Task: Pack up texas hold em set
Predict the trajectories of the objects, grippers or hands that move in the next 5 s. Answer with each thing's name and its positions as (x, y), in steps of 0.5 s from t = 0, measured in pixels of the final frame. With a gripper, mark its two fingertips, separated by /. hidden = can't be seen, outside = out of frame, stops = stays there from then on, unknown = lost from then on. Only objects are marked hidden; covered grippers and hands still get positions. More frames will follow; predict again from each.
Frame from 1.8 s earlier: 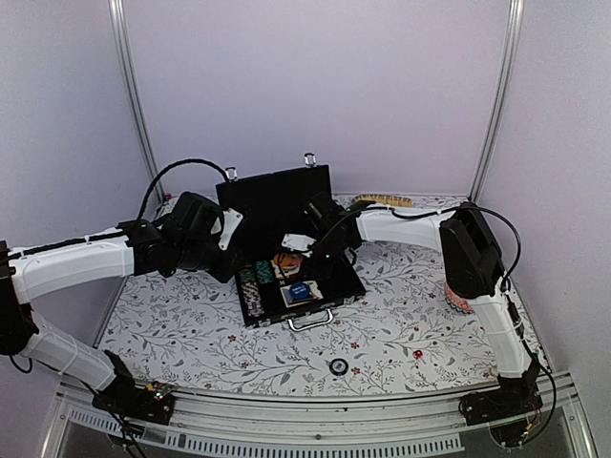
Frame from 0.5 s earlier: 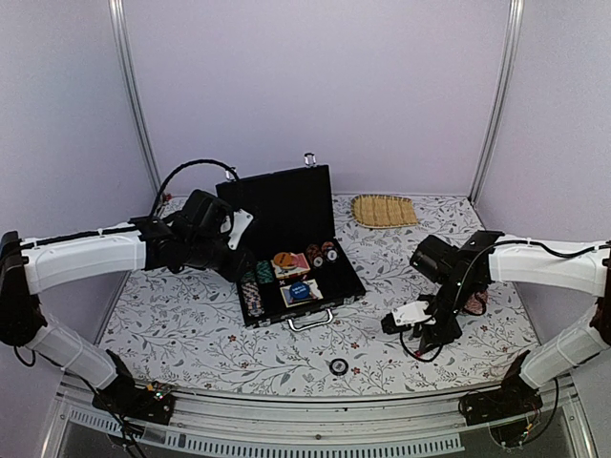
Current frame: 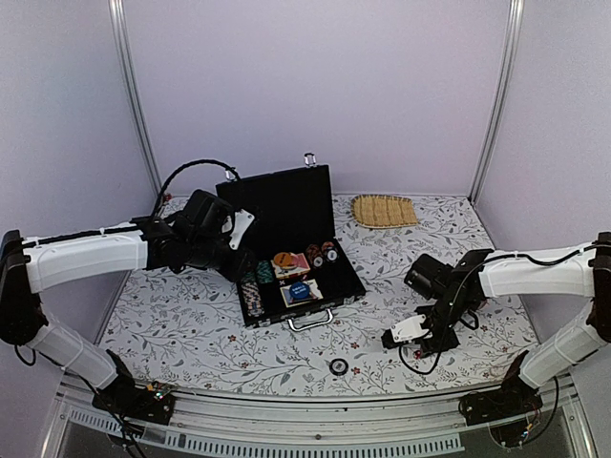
small red die: (417, 354) (417, 354) hidden hidden hidden hidden hidden hidden (297, 278) hidden (297, 278)
robot's left gripper: (247, 259)/(257, 265) (248, 260)/(258, 267) (248, 260)/(258, 267) (248, 259)/(258, 266) (247, 258)/(257, 264) (245, 260)/(255, 267) (244, 262)/(254, 269) (243, 262)/(254, 269) (247, 261)/(257, 269) (301, 312)/(310, 328) (318, 353)/(323, 369)
robot's right gripper: (422, 357)/(418, 343) (420, 357)/(417, 348) (406, 345)/(404, 339) (350, 289)/(349, 283) (305, 254)/(306, 249) (298, 273)/(299, 269) (294, 282)/(295, 275) (294, 282)/(295, 273) (307, 254)/(309, 243) (370, 277)/(373, 263) (388, 309)/(390, 290)

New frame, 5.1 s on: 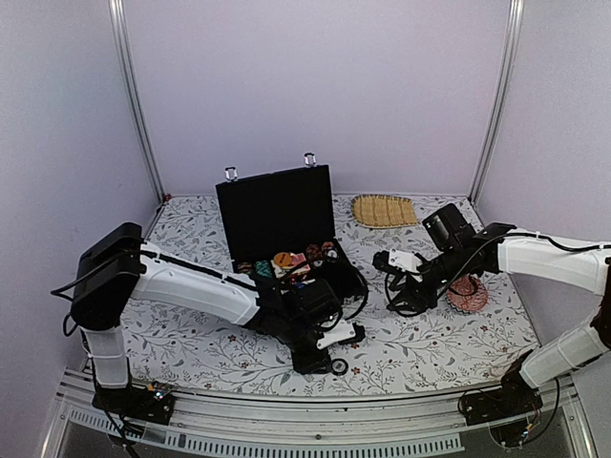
black and white poker chip: (338, 366) (357, 351) (360, 349) (360, 349) (360, 349) (360, 349) (357, 307) (353, 263) (340, 249) (331, 254) (330, 257)
robot's left gripper: (323, 357)/(328, 373) (347, 341)/(351, 356) (319, 297)/(329, 314) (285, 284)/(298, 295) (284, 281)/(298, 292) (284, 281)/(297, 291) (282, 284)/(295, 295) (272, 277)/(286, 286) (267, 275)/(282, 283) stops
robot's right gripper: (389, 308)/(391, 289) (400, 293)/(404, 277) (382, 322)/(380, 301) (369, 351)/(362, 331) (365, 358)/(358, 339) (362, 359)/(356, 341) (361, 355)/(356, 341) (353, 273)/(354, 258) (340, 252)/(342, 238) (332, 260)/(335, 246) (331, 263)/(333, 250)

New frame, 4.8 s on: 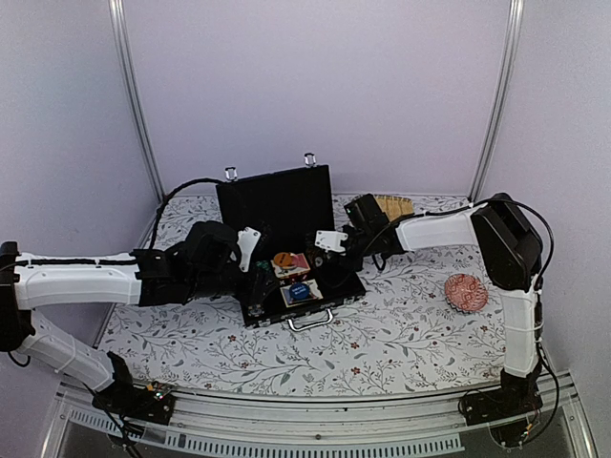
robot's left gripper: (263, 274)/(278, 281) (262, 276)/(277, 283) (262, 275)/(277, 283) (262, 275)/(277, 283) (259, 275)/(274, 283) (257, 273)/(272, 280) (256, 273)/(271, 280) (251, 254)/(267, 261) (214, 150)/(229, 145) (188, 183)/(196, 172) (221, 201)/(226, 190)
robot's right gripper: (331, 261)/(333, 248) (331, 265)/(334, 250) (331, 266)/(334, 247) (333, 272)/(336, 252) (332, 260)/(332, 257) (331, 264)/(332, 262) (331, 261)/(331, 259) (337, 268)/(338, 265) (358, 255)/(361, 244) (377, 264)/(382, 251) (377, 264)/(382, 250)

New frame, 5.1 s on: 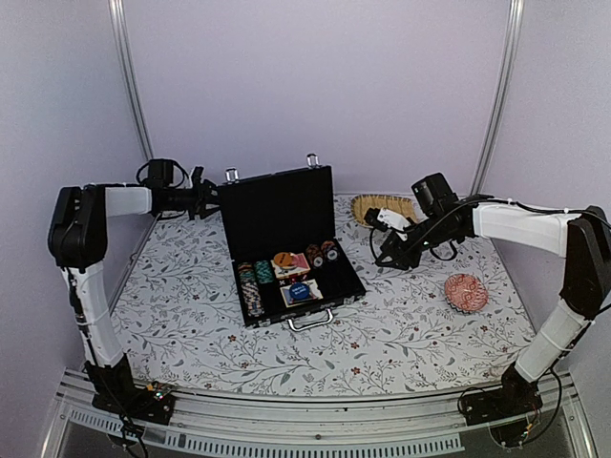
black poker case: (289, 248) (295, 266) (298, 277) (299, 280) (304, 282) stops
robot's left gripper: (225, 205)/(230, 195) (244, 225)/(249, 217) (223, 266)/(235, 258) (234, 292)/(255, 280) (244, 288)/(265, 278) (236, 271)/(264, 268) (225, 226)/(244, 230) (255, 309)/(255, 309) (263, 331)/(263, 331) (258, 326)/(258, 326) (217, 317)/(242, 328)
robot's right gripper: (377, 264)/(382, 250) (391, 249)/(397, 236) (375, 243)/(383, 233) (361, 263)/(367, 260) (359, 287)/(362, 284) (365, 298)/(369, 293) (370, 255)/(374, 245) (342, 277)/(343, 270) (341, 283)/(343, 276) stops

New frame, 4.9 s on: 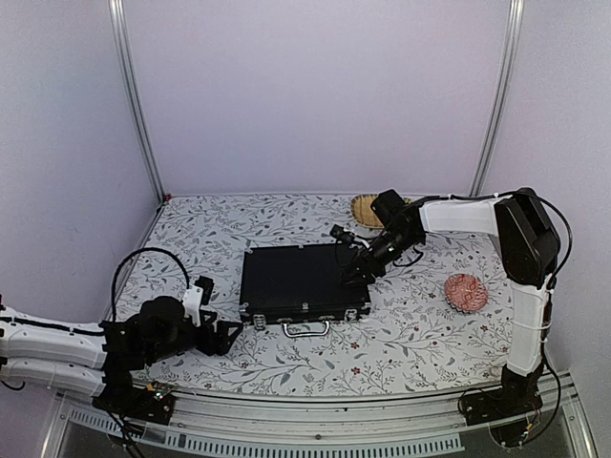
black poker case: (305, 285) (305, 285) (310, 283) (312, 283) (315, 282) (318, 282) (320, 281) (326, 278) stops
robot's left gripper: (217, 316)/(243, 326) (231, 313)/(252, 328) (249, 312)/(257, 321) (250, 312)/(264, 328) (255, 313)/(269, 330) (259, 312)/(274, 331) (262, 310)/(278, 328) (267, 308)/(283, 322) (266, 299)/(284, 316) (289, 244)/(309, 257) (317, 267)/(329, 272)
robot's right gripper: (342, 286)/(343, 279) (342, 286)/(343, 279) (342, 289)/(343, 282) (341, 289)/(340, 283) (341, 289)/(340, 283) (340, 289)/(340, 283) (340, 289)/(339, 283) (340, 289)/(339, 284) (344, 286)/(343, 280) (391, 269)/(395, 262) (388, 288)/(391, 284)

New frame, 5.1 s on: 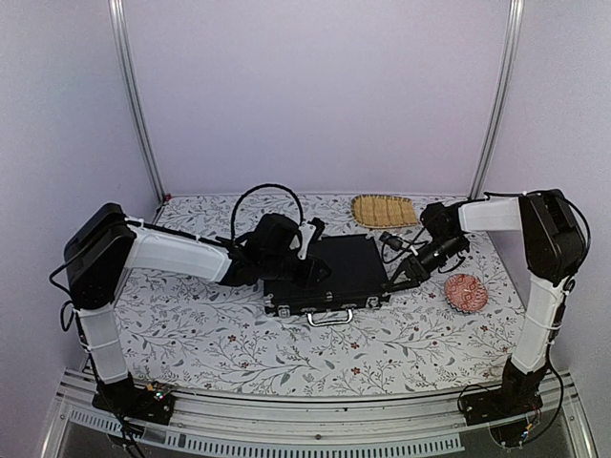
black poker case: (325, 277) (311, 280) stops
robot's left gripper: (317, 267)/(329, 272) (310, 272)/(321, 276) (311, 272)/(321, 275) (311, 272)/(322, 275) (311, 272)/(321, 275) (311, 272)/(321, 275) (311, 272)/(321, 275) (313, 272)/(323, 275) (313, 272)/(324, 275) (289, 266)/(304, 272) (235, 225)/(268, 234)
robot's right gripper: (386, 290)/(389, 286) (385, 303)/(388, 295) (365, 311)/(365, 306) (358, 323)/(359, 318) (365, 324)/(366, 312) (370, 317)/(379, 288) (364, 316)/(375, 289) (365, 311)/(374, 294) (365, 310)/(376, 291) (389, 276)/(406, 254) (416, 191)/(441, 182)

